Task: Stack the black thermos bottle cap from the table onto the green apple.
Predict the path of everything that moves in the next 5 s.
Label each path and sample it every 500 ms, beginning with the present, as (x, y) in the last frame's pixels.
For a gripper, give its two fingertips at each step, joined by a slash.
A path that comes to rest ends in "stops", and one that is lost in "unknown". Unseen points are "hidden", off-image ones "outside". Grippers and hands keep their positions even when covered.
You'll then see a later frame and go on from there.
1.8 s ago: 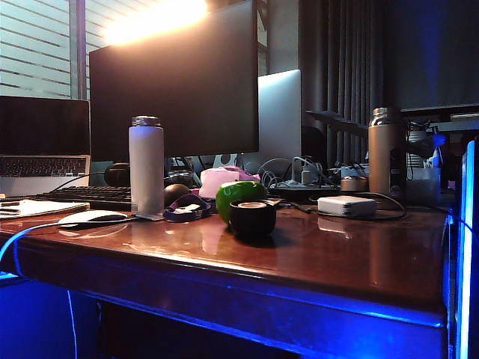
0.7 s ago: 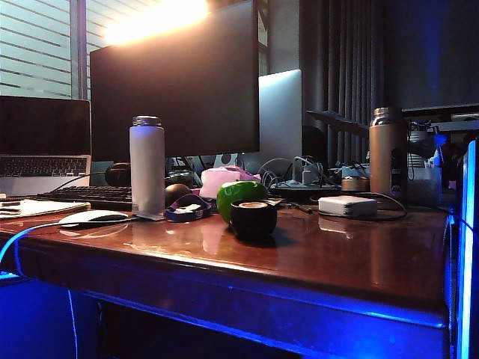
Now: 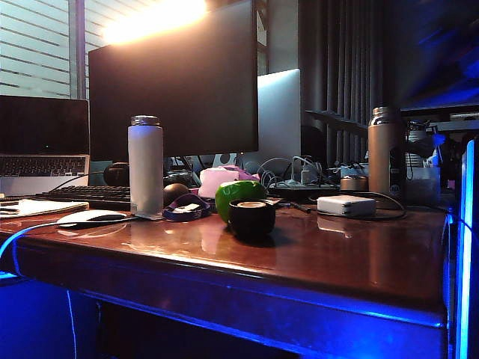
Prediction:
black thermos cap: (252, 218) (252, 218) (252, 218) (252, 218) (252, 218) (251, 217) (252, 212) (257, 152) (254, 115) (253, 125) (250, 128)
robot's right gripper: (420, 97)/(422, 97) (307, 146)/(328, 149) (262, 186)/(304, 188) (233, 200)/(273, 198) (221, 222)/(262, 216) (220, 225)/(262, 217) (229, 219)/(260, 213) (231, 138)/(263, 138) (236, 84)/(269, 87) (232, 133)/(262, 134) (233, 137)/(262, 136)

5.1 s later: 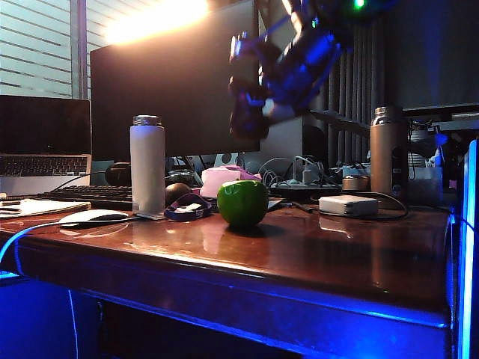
black thermos cap: (249, 125) (253, 148) (246, 155) (242, 156) (241, 166) stops
robot's right gripper: (234, 129)/(262, 129) (237, 145)/(265, 144) (228, 155)/(256, 157) (224, 159)/(251, 159) (222, 168)/(250, 168) (224, 169)/(251, 169) (222, 170)/(251, 170) (219, 171)/(252, 171) (220, 180)/(257, 179) (228, 163)/(265, 162) (242, 91)/(280, 92)

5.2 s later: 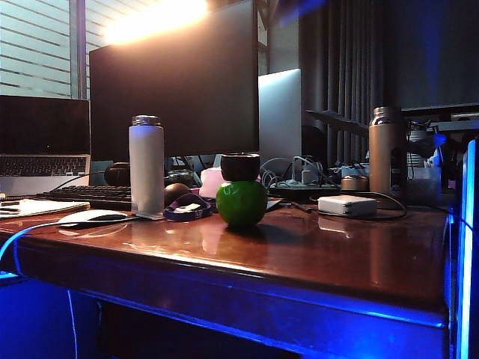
robot's left gripper: outside outside outside (55, 2)/(55, 2) outside outside outside outside outside outside outside
robot's right gripper: (276, 19)/(285, 20) outside outside outside outside outside outside outside outside outside outside

